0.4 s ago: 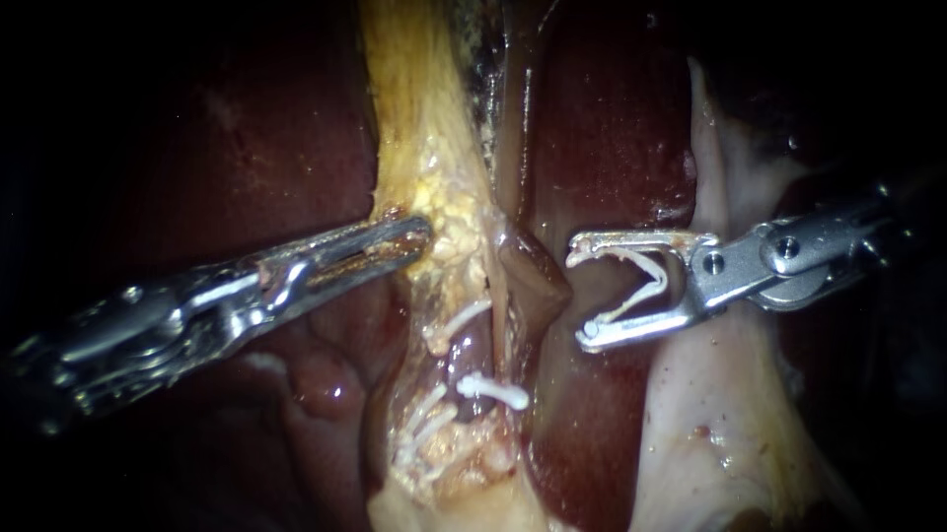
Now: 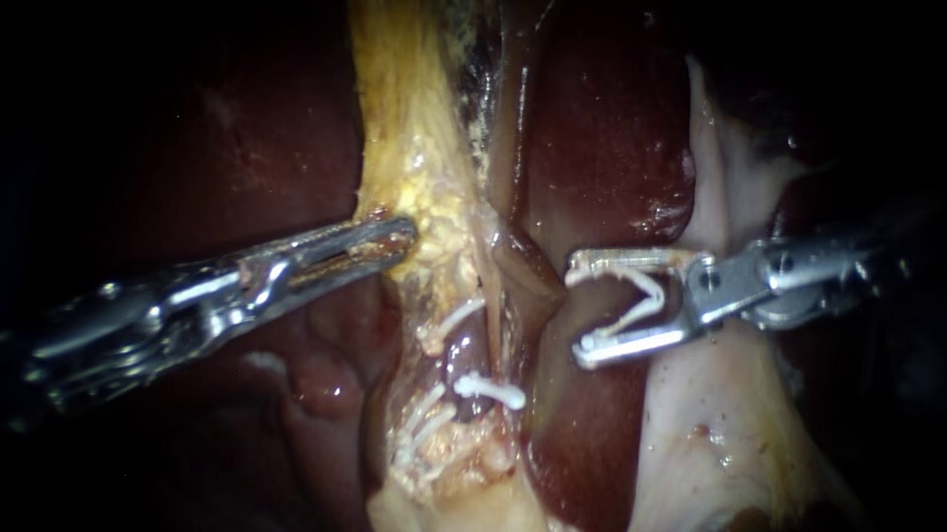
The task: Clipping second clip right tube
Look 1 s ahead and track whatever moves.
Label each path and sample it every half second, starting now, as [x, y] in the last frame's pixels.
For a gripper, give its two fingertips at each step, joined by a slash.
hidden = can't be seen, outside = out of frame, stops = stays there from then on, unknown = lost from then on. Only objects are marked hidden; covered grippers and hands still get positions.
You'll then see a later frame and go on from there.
white surgical clip: [618, 303] [550, 347] [482, 355]
yellow gallbladder tissue: [416, 152] [386, 160] [383, 164]
left gripper: [414, 225]/[410, 250] [373, 242]/[367, 270] [373, 253]/[365, 281]
right gripper: [570, 263]/[577, 358] [507, 315]/[502, 398] [442, 328]/[440, 395]

